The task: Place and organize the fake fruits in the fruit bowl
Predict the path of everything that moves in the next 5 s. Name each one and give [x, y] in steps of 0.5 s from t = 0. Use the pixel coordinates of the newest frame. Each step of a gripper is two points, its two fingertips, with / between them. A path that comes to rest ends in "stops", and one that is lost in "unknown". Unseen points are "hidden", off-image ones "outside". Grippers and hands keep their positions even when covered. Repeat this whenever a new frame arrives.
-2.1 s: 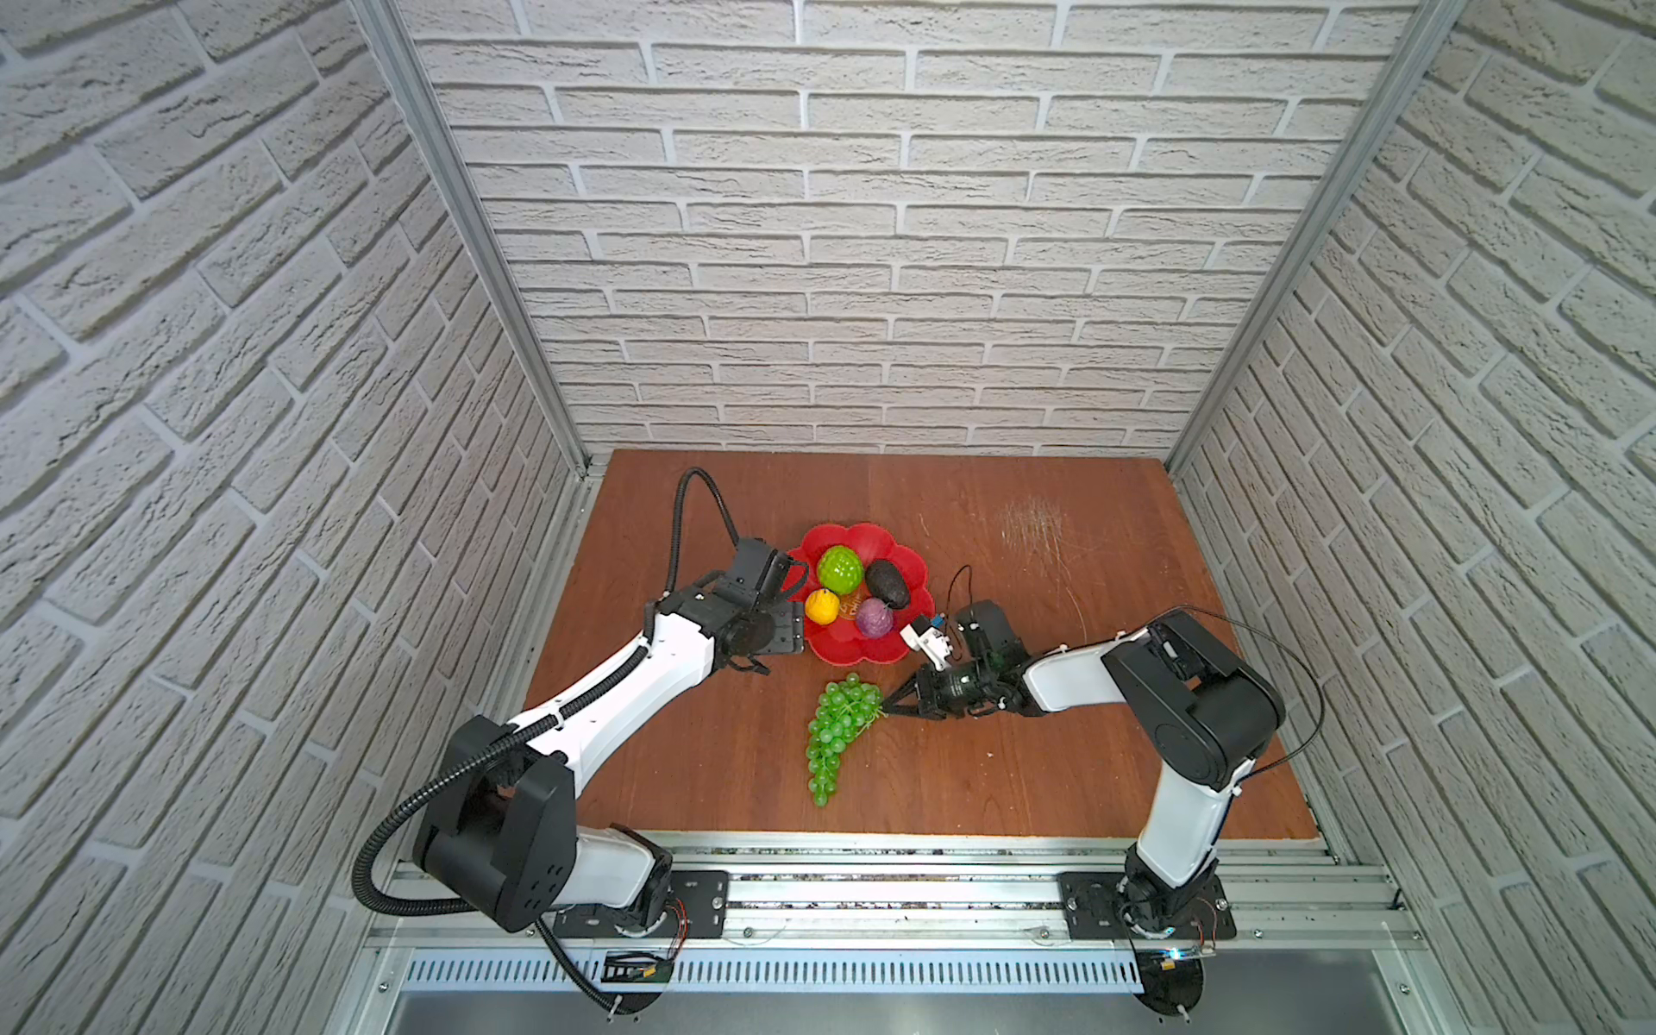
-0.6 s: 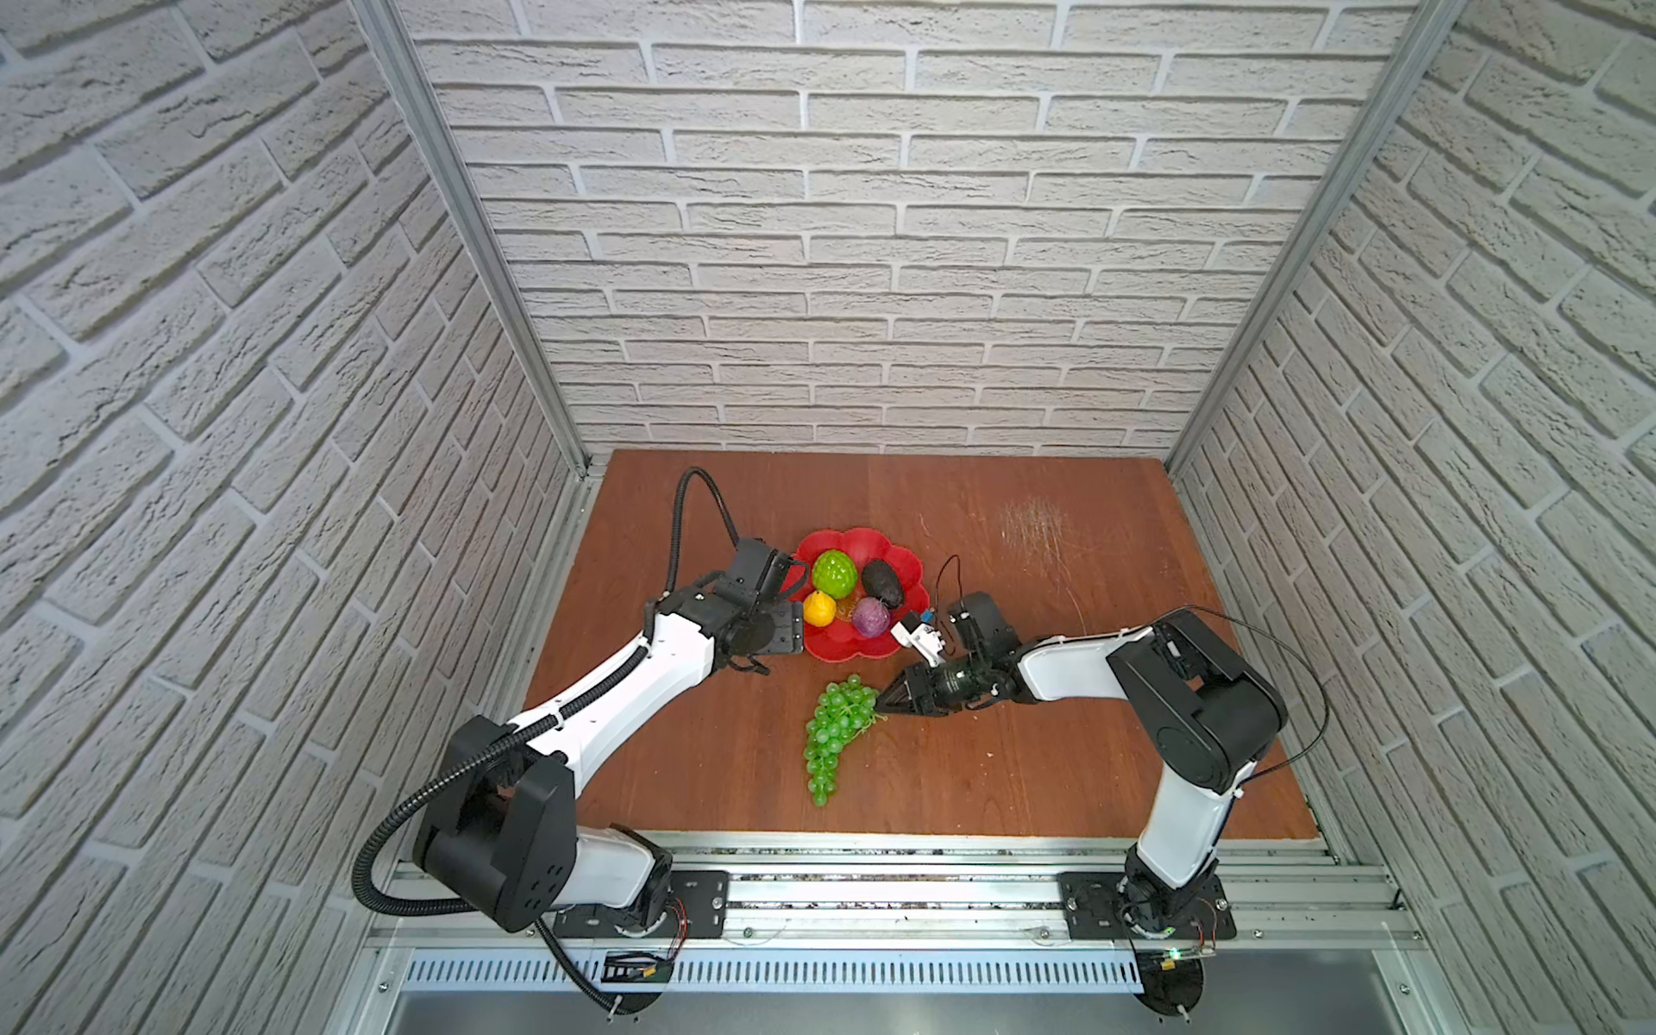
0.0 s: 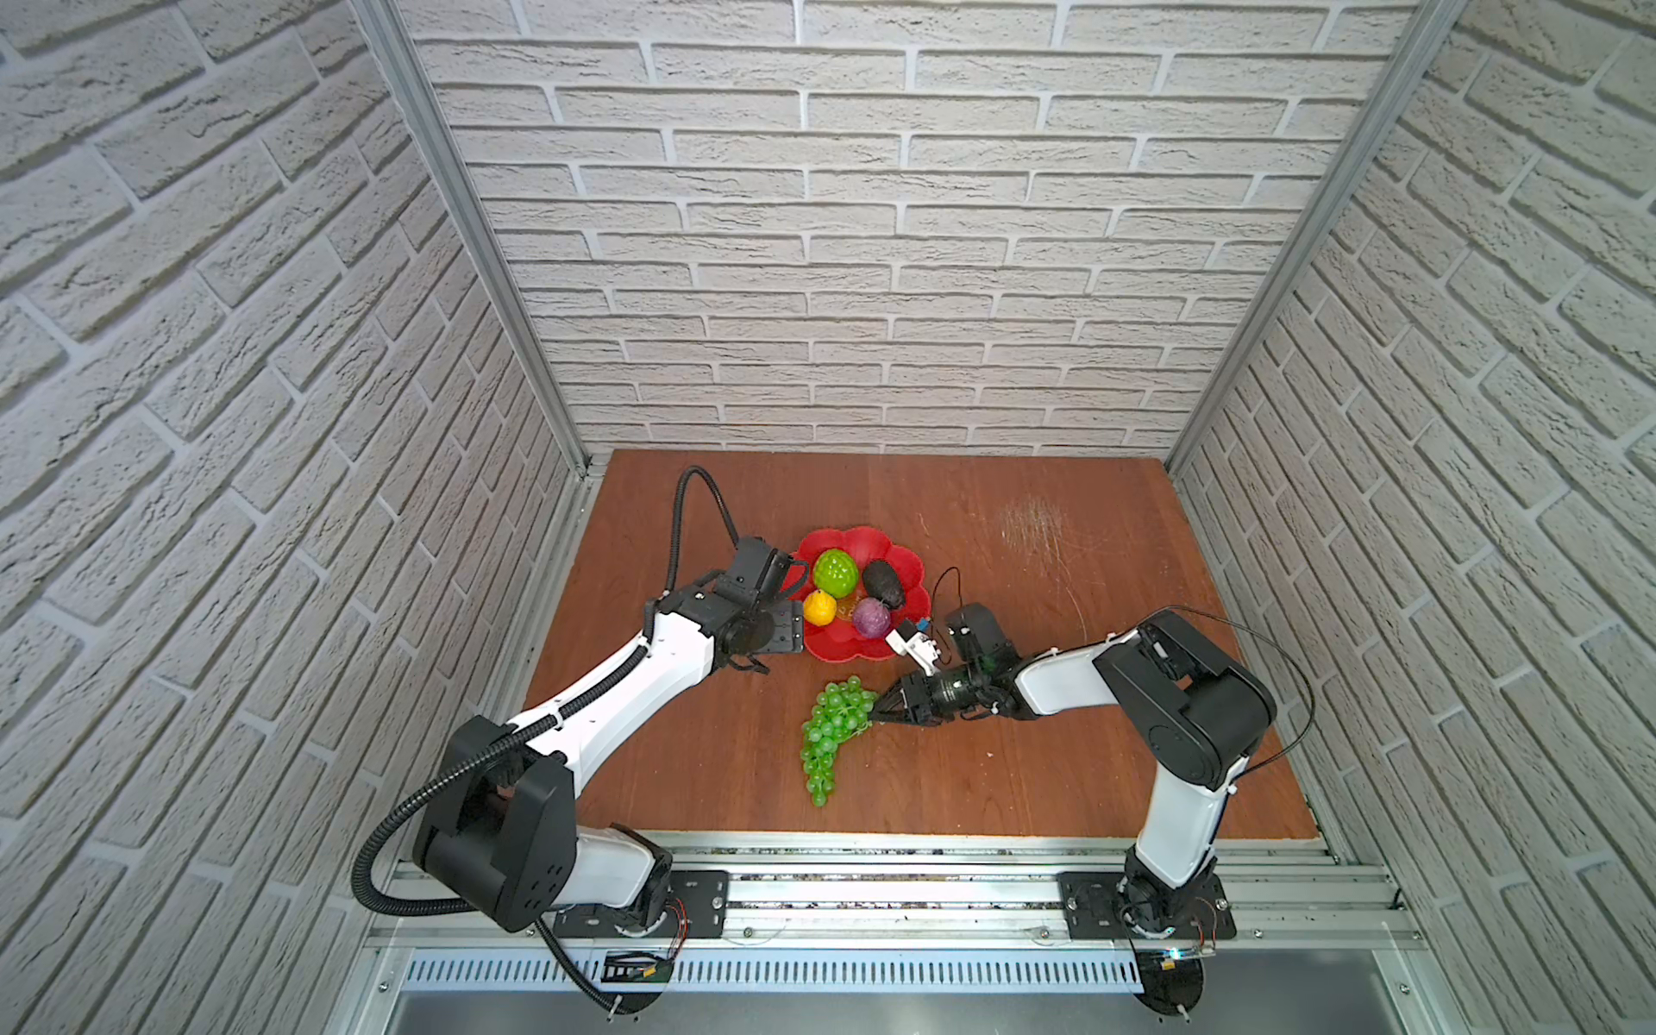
green grape bunch: [833, 730] [833, 730] [833, 730] [833, 730] [835, 730] [840, 727] [852, 699] [853, 640] [840, 605] [838, 582] [841, 580]
right gripper: [867, 709]/[872, 719] [864, 719]/[870, 729] [867, 717]/[872, 727] [869, 712]/[874, 722] [873, 712]/[876, 720] [870, 694]/[873, 701] [867, 664]/[869, 672] [861, 619]/[864, 627] [846, 577]/[848, 585] [841, 546]/[844, 554] [841, 556]/[844, 564]

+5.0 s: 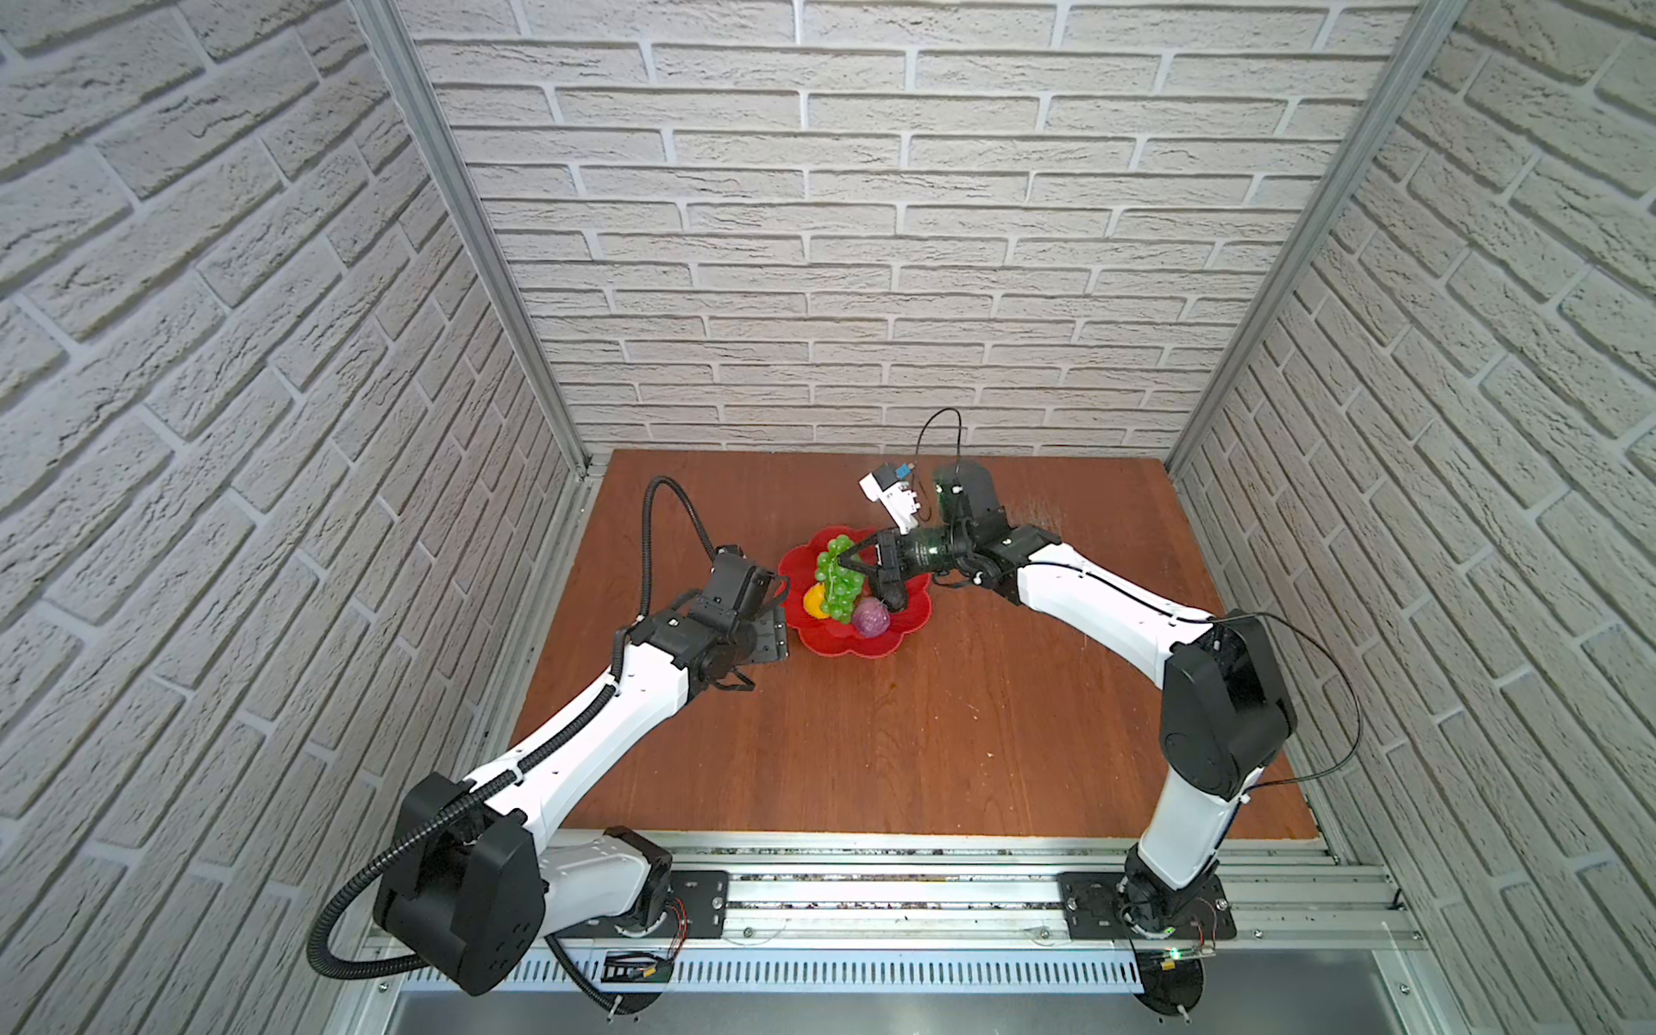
left gripper: [784, 613]/[787, 655] [784, 613]/[787, 655] [784, 613]/[787, 655] [786, 613]/[788, 655] [787, 613]/[789, 655] [787, 613]/[789, 655] [785, 599]/[788, 640] [760, 591]/[765, 632] [702, 600]/[711, 642] [686, 609]/[696, 644] [680, 608]/[691, 644]
right gripper: [841, 556]/[844, 564] [838, 554]/[841, 562] [840, 561]/[843, 569] [854, 558]/[856, 568] [863, 555]/[867, 568] [867, 557]/[878, 572] [892, 549]/[912, 574] [941, 559]/[959, 594] [1015, 606]/[1015, 644] [1035, 628]/[1030, 663] [1040, 611]/[1037, 649]

